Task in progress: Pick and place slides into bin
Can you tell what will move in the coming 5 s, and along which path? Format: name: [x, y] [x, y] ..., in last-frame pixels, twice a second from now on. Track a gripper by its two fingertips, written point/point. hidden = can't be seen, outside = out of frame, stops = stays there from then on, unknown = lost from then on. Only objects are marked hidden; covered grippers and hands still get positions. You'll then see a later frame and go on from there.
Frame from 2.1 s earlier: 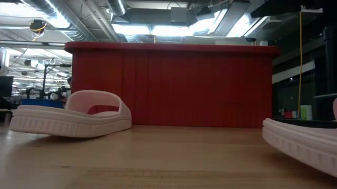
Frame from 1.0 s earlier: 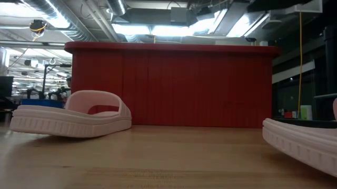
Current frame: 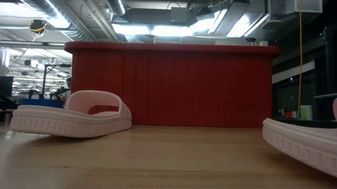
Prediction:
pink slide sandal: [313, 143] [313, 143] [313, 143] [313, 143] [313, 143] [310, 142] [305, 141] [297, 126] [278, 76] [250, 39] [220, 16]
robot's right gripper: outside outside outside outside outside outside outside outside outside/[336, 74] [235, 4]/[235, 4] outside

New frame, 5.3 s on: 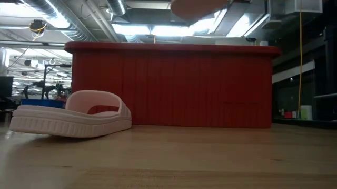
pink slide sandal: [201, 2] [207, 11] [206, 17] [202, 27] [201, 34] [201, 48] hidden hidden hidden hidden hidden
robot's left gripper: outside outside outside [112, 9]/[112, 9] [106, 4]/[106, 4] [103, 2]/[103, 2] stops
robot's right gripper: outside [210, 12]/[210, 12] [210, 17]/[210, 17] [208, 25]/[208, 25] [205, 33]/[206, 33] [204, 44]/[204, 44] [204, 61]/[205, 61] [203, 61]/[204, 61] [202, 64]/[202, 64] [198, 74]/[198, 74] [198, 82]/[198, 82]

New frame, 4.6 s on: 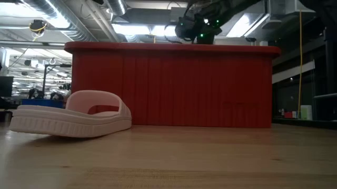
robot's right gripper: [199, 77]/[199, 77] [198, 82]/[198, 82] [196, 89]/[197, 88] [196, 92]/[196, 92] [195, 98]/[195, 97] [195, 98]/[195, 98] [193, 98]/[195, 97] [190, 99]/[192, 98] [187, 100]/[191, 98] [183, 100]/[190, 97] [183, 101]/[189, 98]

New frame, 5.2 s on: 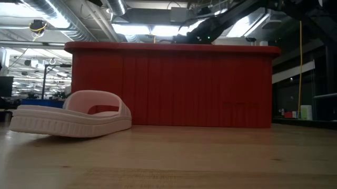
robot's left gripper: [101, 5]/[101, 5] [101, 5]/[101, 6] [101, 5]/[101, 5] [101, 5]/[101, 5] [101, 4]/[101, 4] [92, 6]/[92, 6] outside [67, 36]/[67, 36] [72, 62]/[66, 63] [82, 86]/[73, 92] [86, 95]/[79, 103]
robot's right gripper: [184, 98]/[191, 95] [178, 86]/[185, 84] [182, 68]/[186, 67] [189, 43]/[190, 43] [191, 8]/[191, 8] [195, 36]/[195, 36] [177, 33]/[178, 33] [160, 22]/[161, 22] [154, 24]/[155, 25] [152, 19]/[153, 20] [152, 19]/[153, 20]

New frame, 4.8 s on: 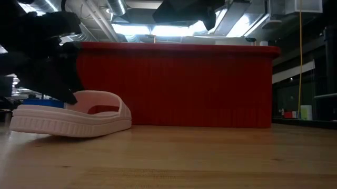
pink slide sandal: [75, 117] [70, 117] [72, 96] [83, 53] [112, 16] [129, 10] [144, 6] [141, 8] [150, 13] [159, 15] [167, 14]
robot's left gripper: [85, 95]/[76, 103] [84, 97]/[81, 100] [93, 86]/[93, 86] [109, 43]/[109, 43] [125, 8]/[125, 8] outside outside outside outside outside outside
robot's right gripper: [152, 19]/[153, 20] [152, 19]/[153, 20] [152, 19]/[153, 20] [149, 13]/[150, 15] outside outside outside outside [162, 3]/[167, 3] [166, 4]/[169, 3] [168, 4]/[168, 4]

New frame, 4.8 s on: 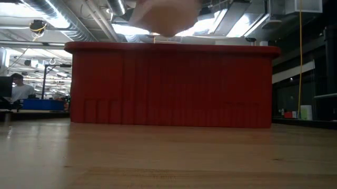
pink slide sandal: [165, 14] [170, 14] [184, 10] [195, 14] [203, 27] [209, 42] hidden hidden hidden hidden hidden
robot's right gripper: [168, 4]/[168, 3] [168, 3]/[169, 3] outside [198, 2]/[198, 2] [205, 21]/[205, 21] [212, 32]/[212, 32] [217, 43]/[217, 43] [216, 64]/[216, 64] [218, 71]/[218, 71] [216, 71]/[216, 71] [212, 76]/[212, 76]

